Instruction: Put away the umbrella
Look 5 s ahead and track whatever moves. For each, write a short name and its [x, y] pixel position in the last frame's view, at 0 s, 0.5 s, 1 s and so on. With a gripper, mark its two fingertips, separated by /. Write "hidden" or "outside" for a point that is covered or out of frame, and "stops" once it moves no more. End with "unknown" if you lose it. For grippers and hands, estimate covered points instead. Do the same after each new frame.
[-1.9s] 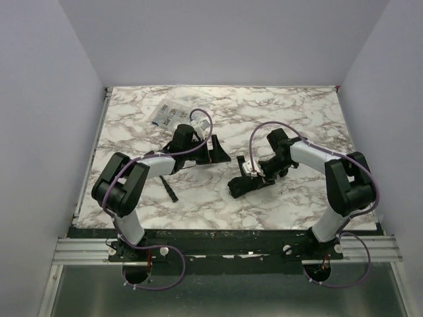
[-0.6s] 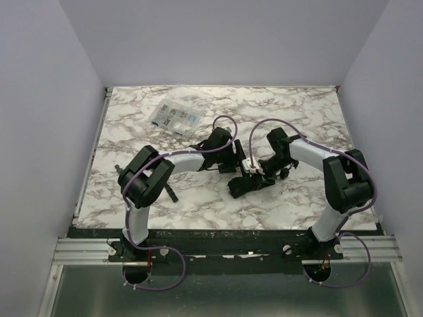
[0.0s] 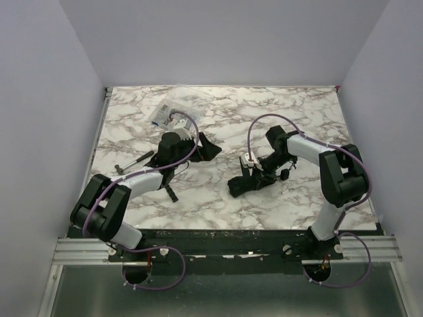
black folded umbrella: [255, 182] [255, 182] [255, 182] [255, 183] [257, 182] [260, 179] [264, 176] [265, 175] [265, 176] stops
robot's left gripper: [207, 149]/[222, 149] [237, 169]/[243, 191] [242, 172]/[244, 193] [236, 178]/[239, 198] [240, 182]/[242, 195] [244, 188]/[246, 192] [248, 186]/[250, 190] [249, 186]/[251, 189] [250, 187]/[252, 189] [235, 181]/[244, 184] [213, 164]/[226, 174]
robot's right gripper: [257, 191]/[254, 184] [256, 191]/[254, 184] [256, 191]/[254, 184] [255, 193]/[253, 187] [255, 193]/[253, 187] [261, 185]/[260, 172] [277, 163]/[276, 144] [268, 194]/[262, 172] [267, 185]/[263, 169] [262, 183]/[260, 177] [262, 184]/[259, 178]

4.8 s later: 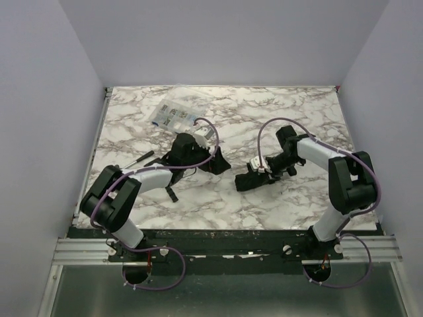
robot's left gripper: [216, 160]/[230, 166] [240, 170]/[246, 192] [248, 174]/[250, 196] [249, 176]/[250, 187] [249, 181]/[251, 186] [252, 182]/[254, 187] [254, 183]/[256, 187] [255, 186]/[257, 189] [247, 182]/[251, 186] [220, 158]/[233, 168] [243, 173]/[248, 195]
robot's right gripper: [262, 183]/[259, 177] [261, 184]/[259, 178] [261, 184]/[259, 179] [261, 185]/[259, 179] [262, 181]/[260, 171] [279, 172]/[275, 150] [269, 194]/[263, 173] [270, 185]/[268, 174] [264, 181]/[263, 178] stops

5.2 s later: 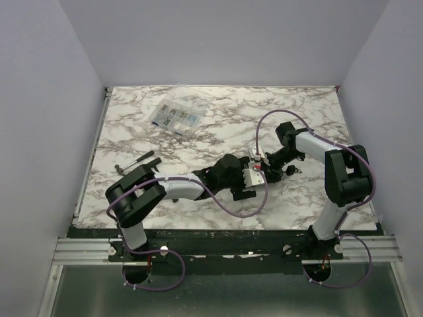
black folded umbrella: [262, 177] [263, 176] [263, 173] [264, 171] [265, 174] [261, 178] [255, 180] [256, 184] [257, 188] [257, 186] [256, 181]
robot's left gripper: [246, 170]/[250, 192] [247, 182]/[248, 186] [244, 182]/[246, 186] [246, 182]/[248, 184] [248, 187]/[249, 189] [243, 186]/[246, 187] [221, 151]/[234, 160] [240, 178]/[244, 199] [245, 187]/[246, 194] [244, 187]/[245, 192] [243, 186]/[245, 188]
robot's right gripper: [262, 184]/[261, 180] [262, 185]/[261, 180] [267, 175]/[266, 163] [271, 191]/[265, 168] [269, 184]/[263, 166] [262, 180]/[260, 175] [259, 185]/[257, 180] [259, 190]/[257, 186] [259, 192]/[257, 188] [261, 187]/[259, 175] [267, 190]/[261, 167]

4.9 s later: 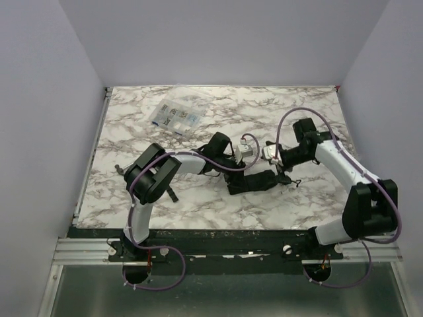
robot's left gripper: [243, 186]/[245, 190] [243, 186]/[244, 188] [243, 186]/[244, 188] [242, 184]/[244, 186] [236, 176]/[243, 180] [229, 171]/[237, 170] [245, 184]/[251, 179] [247, 184]/[253, 178] [248, 184]/[252, 180] [249, 183]/[251, 180] [249, 180]/[249, 179]
robot's right gripper: [267, 182]/[262, 159] [263, 191]/[257, 169] [257, 189]/[253, 173] [255, 184]/[253, 177] stops

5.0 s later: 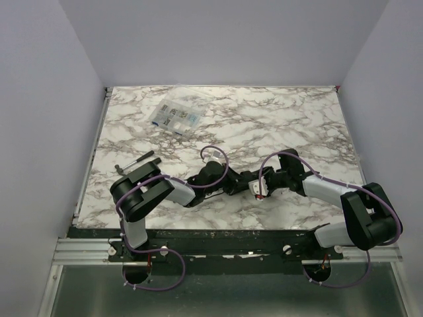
robot's left gripper: [249, 180]/[249, 179] [246, 175]/[246, 175] [249, 181]/[249, 181] [246, 189]/[246, 189] [245, 191]/[247, 187] [245, 191]/[248, 185] [245, 188]/[248, 183] [245, 184]/[247, 180] [246, 180]/[246, 180] stops

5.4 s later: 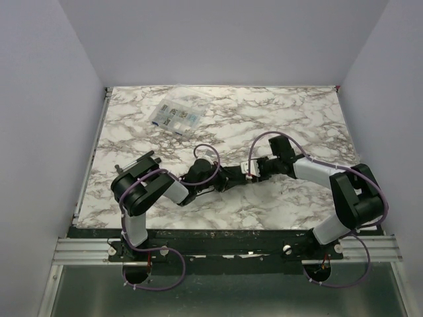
robot's left gripper: [242, 180]/[242, 180] [242, 177]/[242, 177] [240, 176]/[240, 176] [239, 176]/[239, 176] [239, 176]/[239, 176] [239, 177]/[239, 177] [234, 177]/[240, 175] [225, 186]/[234, 184] [216, 170]/[226, 169] [206, 156]/[221, 156] [203, 154]/[218, 152]
robot's right gripper: [251, 176]/[249, 168] [249, 173]/[247, 166] [248, 173]/[247, 166] [247, 173]/[247, 166] [247, 173]/[247, 166] [247, 173]/[247, 166] [246, 170]/[246, 164] [246, 170]/[246, 163] [246, 170]/[246, 163] [253, 183]/[252, 164] [256, 180]/[256, 160]

